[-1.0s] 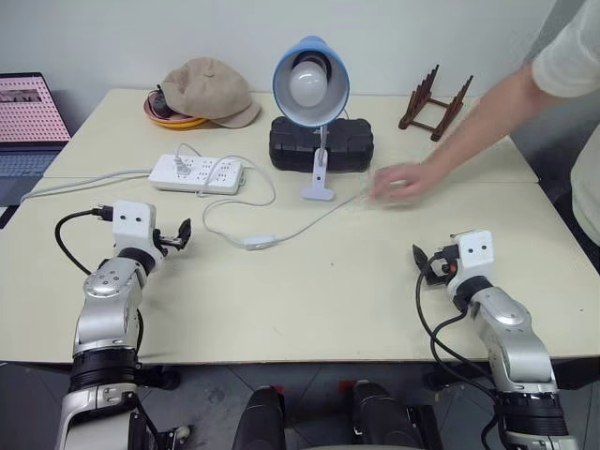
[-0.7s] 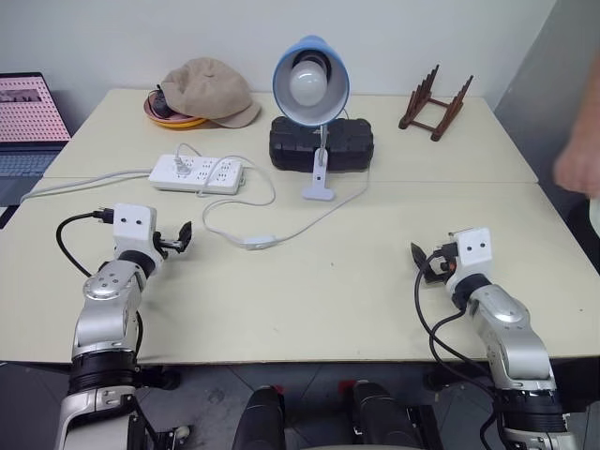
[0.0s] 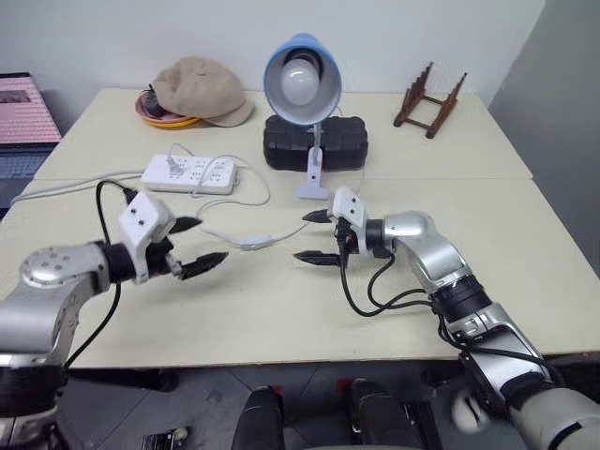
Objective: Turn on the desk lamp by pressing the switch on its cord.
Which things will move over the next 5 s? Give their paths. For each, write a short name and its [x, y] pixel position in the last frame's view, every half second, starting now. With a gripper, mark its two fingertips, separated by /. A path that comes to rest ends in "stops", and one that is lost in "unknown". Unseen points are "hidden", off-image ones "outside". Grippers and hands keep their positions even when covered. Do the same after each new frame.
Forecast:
white inline cord switch: [257, 242] [257, 242] [257, 242] [257, 242] [317, 228] [338, 243] [339, 247] [338, 256] [337, 264] [337, 273] [330, 272]
left gripper: [228, 253]/[202, 221] [241, 256]/[230, 226] [253, 257]/[253, 232] [253, 251]/[250, 238] [316, 244]/[307, 232] [338, 262]/[330, 254] [338, 266]/[331, 258] [337, 276]/[330, 266] [336, 287]/[329, 275] [334, 297]/[328, 284] [328, 292]/[322, 280]
right gripper: [292, 255]/[302, 218] [320, 270]/[338, 237] [341, 281]/[368, 250] [350, 283]/[376, 254] [341, 276]/[355, 261] [339, 244]/[345, 242] [326, 252]/[334, 250] [326, 263]/[335, 260] [325, 275]/[335, 269] [328, 286]/[336, 278] [339, 292]/[346, 282]

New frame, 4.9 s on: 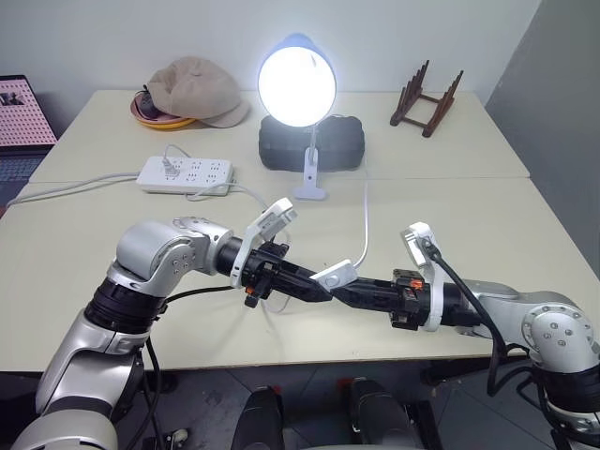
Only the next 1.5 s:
white inline cord switch: [335, 276] [312, 255] [316, 254] [325, 266]
left gripper: [333, 298]/[326, 286] [310, 270]/[305, 255] [309, 266]/[308, 247] [262, 242]/[255, 202]
right gripper: [329, 290]/[336, 281] [378, 303]/[385, 287] [367, 307]/[389, 270] [372, 306]/[390, 269]

